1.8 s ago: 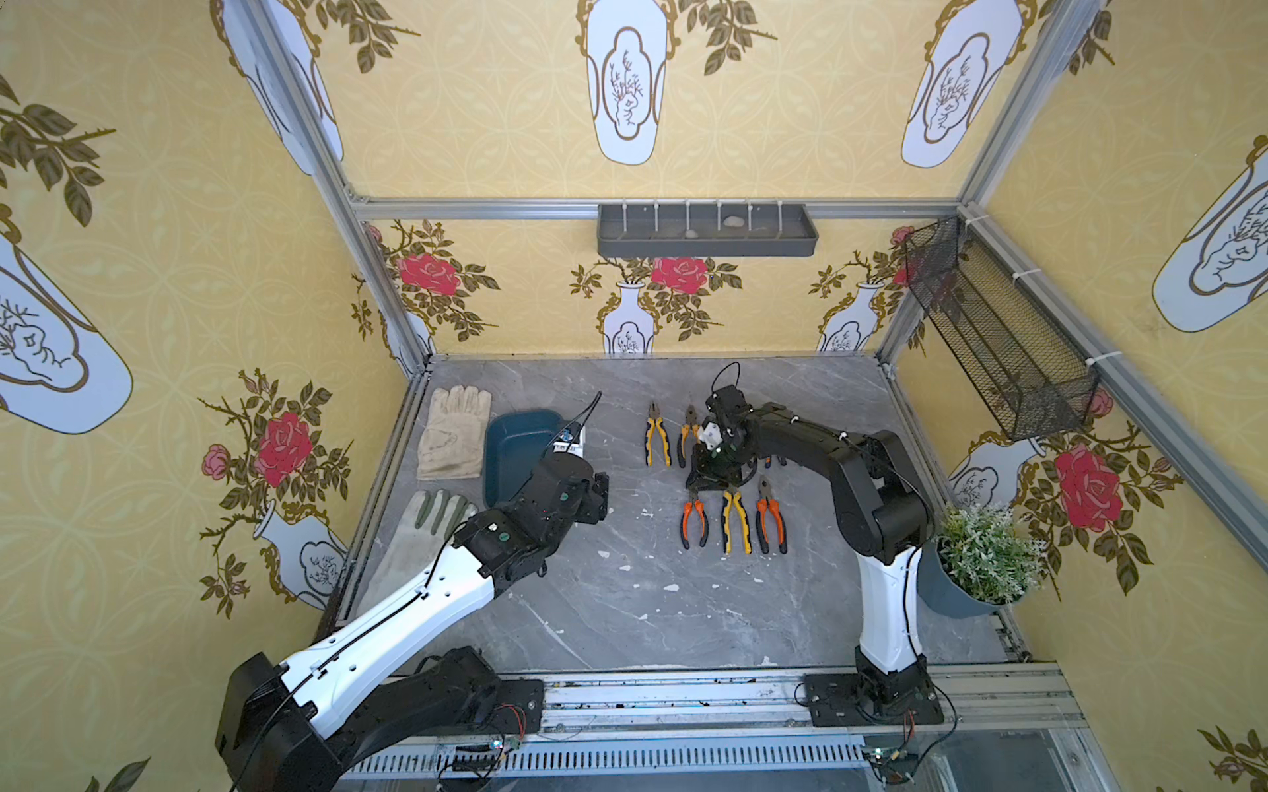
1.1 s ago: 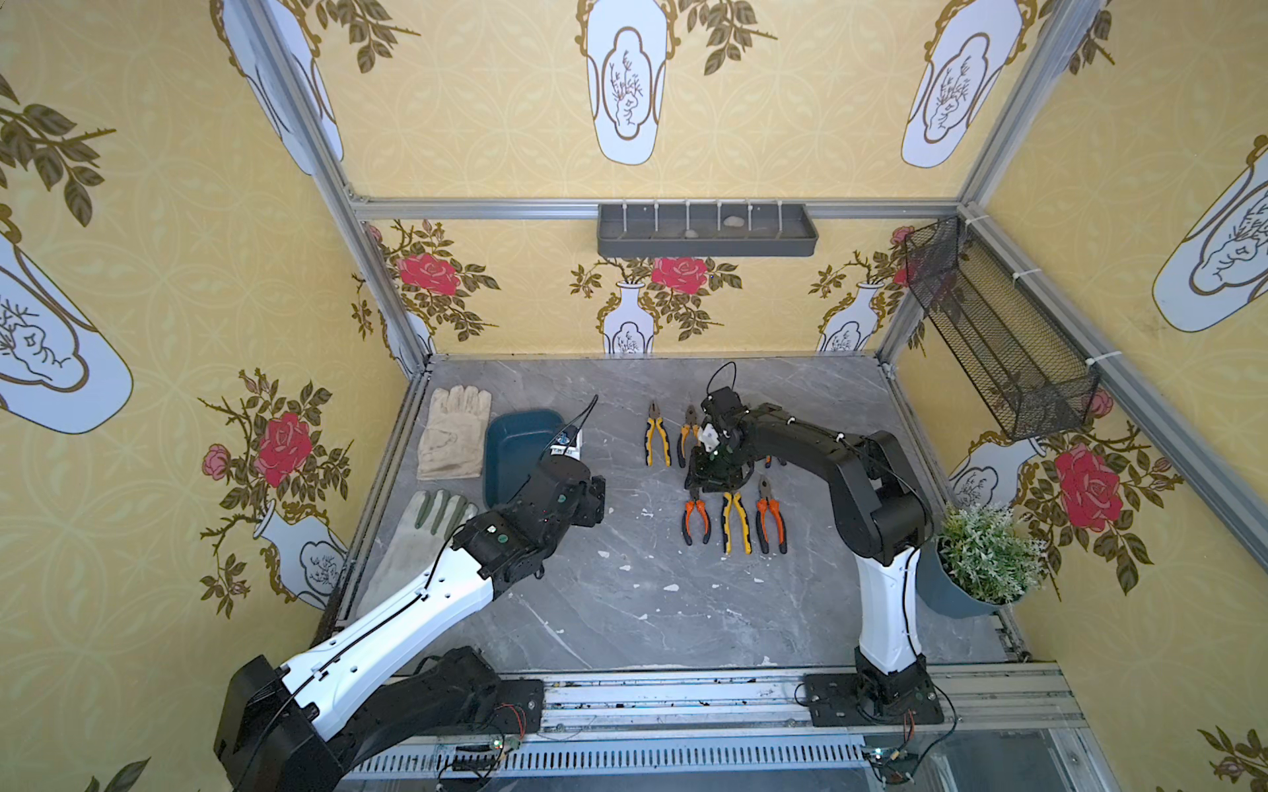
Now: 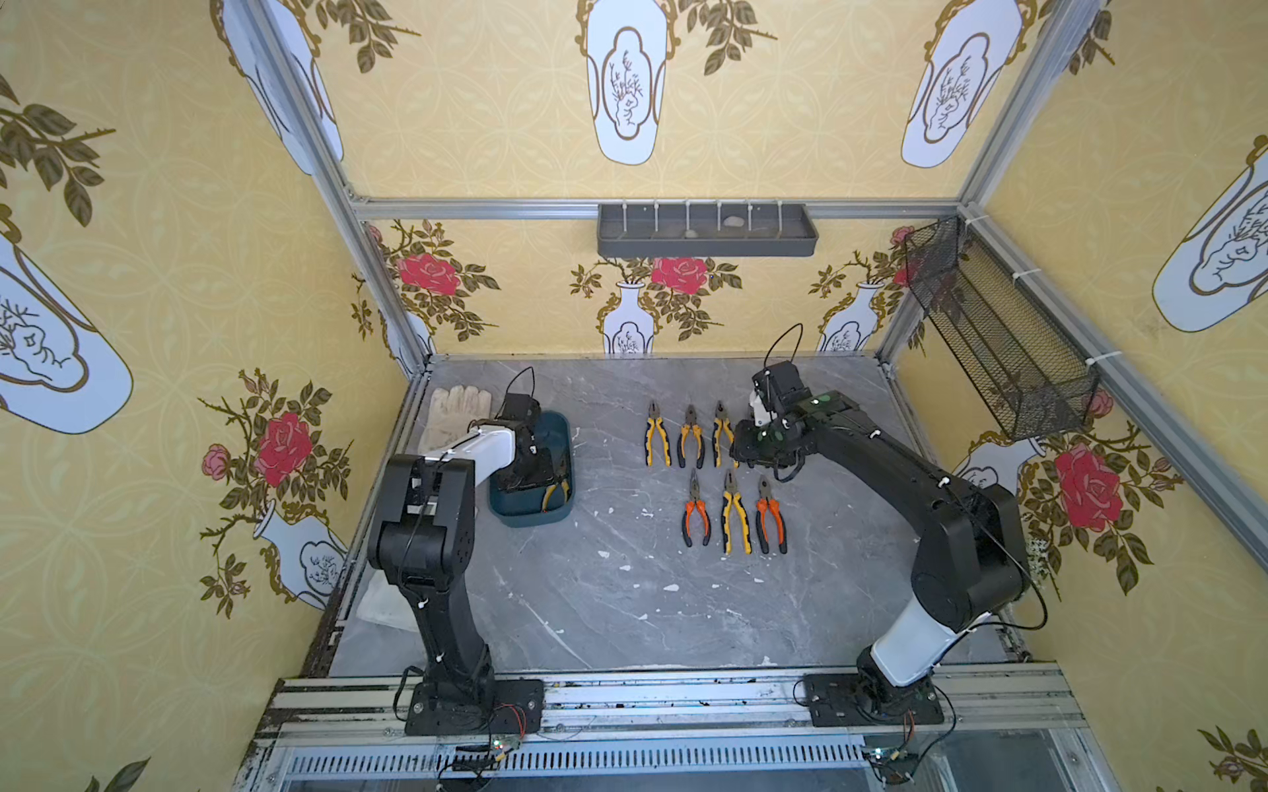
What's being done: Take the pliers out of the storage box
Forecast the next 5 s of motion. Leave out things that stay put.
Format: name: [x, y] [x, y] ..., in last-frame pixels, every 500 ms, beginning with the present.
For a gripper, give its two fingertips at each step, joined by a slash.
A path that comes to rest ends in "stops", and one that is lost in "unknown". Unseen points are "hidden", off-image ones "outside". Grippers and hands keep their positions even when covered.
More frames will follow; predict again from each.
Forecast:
yellow-and-black pliers: [553, 489] [564, 495] [565, 497] [562, 499] [557, 495] [591, 447] [619, 442] [635, 445] [645, 468] [654, 495] [657, 506]
robot's left gripper: [525, 486]/[550, 481] [529, 488]/[555, 485] [541, 491]/[566, 490] [554, 500]/[566, 501] [540, 500]/[544, 500] [582, 465]/[587, 467] [603, 457]/[606, 459] [605, 452]/[609, 455] [598, 452]/[603, 455] [567, 449]/[622, 474] [557, 479]/[612, 499]
robot's right gripper: [731, 453]/[754, 457] [734, 456]/[756, 461] [735, 458]/[757, 463] [738, 458]/[760, 464] [728, 455]/[750, 459] [656, 384]/[683, 390] [601, 406]/[627, 413] [606, 422]/[628, 426] [610, 419]/[614, 419] [644, 445]/[647, 446] [653, 484]/[657, 485]

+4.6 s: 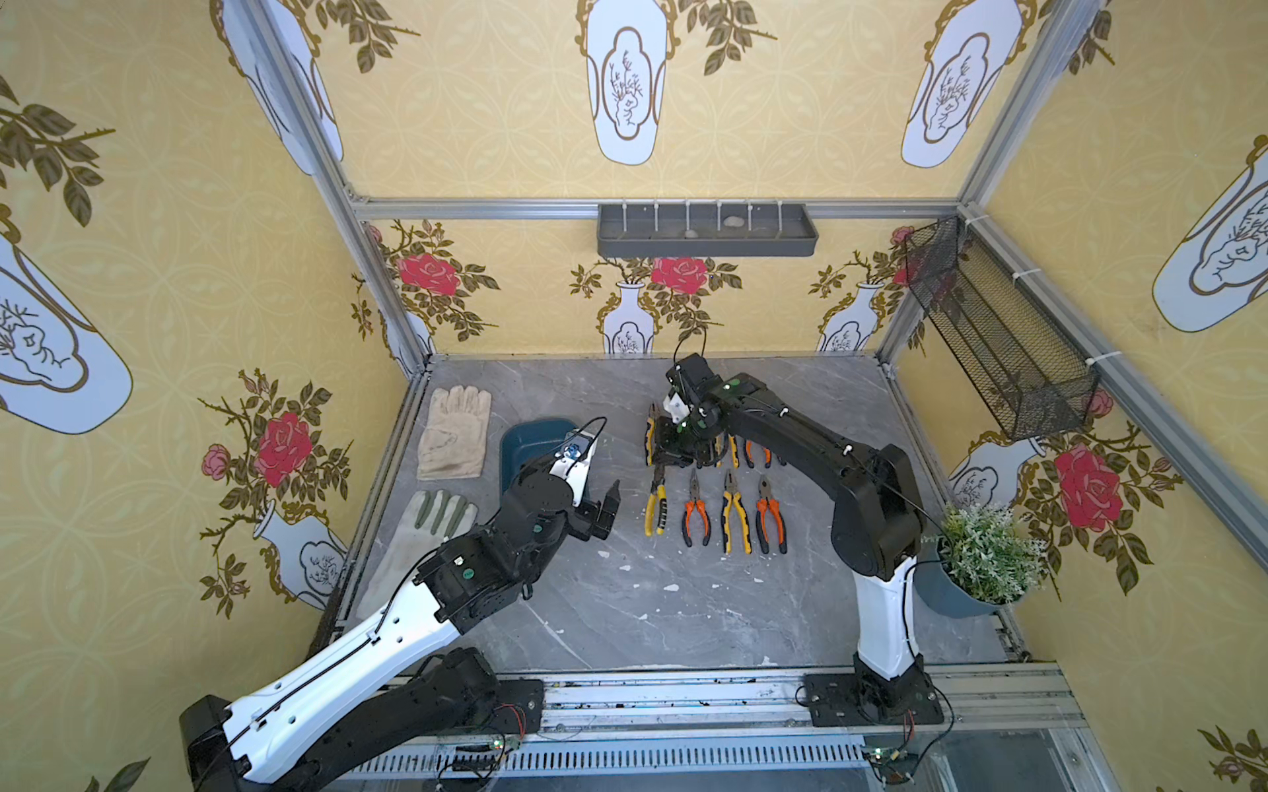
robot's left gripper: [561, 459]/[616, 482] [558, 479]/[612, 499] [560, 481]/[614, 500] [559, 482]/[613, 502] [558, 486]/[612, 504] [554, 489]/[609, 507] [553, 488]/[608, 507] [553, 488]/[608, 507] [554, 488]/[609, 506] [486, 458]/[543, 450] [446, 469]/[498, 458]
robot's right gripper: [653, 462]/[656, 463] [653, 483]/[656, 484] [649, 476]/[657, 479] [649, 478]/[661, 481] [644, 494]/[674, 491] [645, 502]/[673, 499] [645, 507]/[668, 506] [650, 506]/[667, 505] [648, 503]/[675, 502] [699, 411]/[749, 417] [823, 471]/[875, 480]

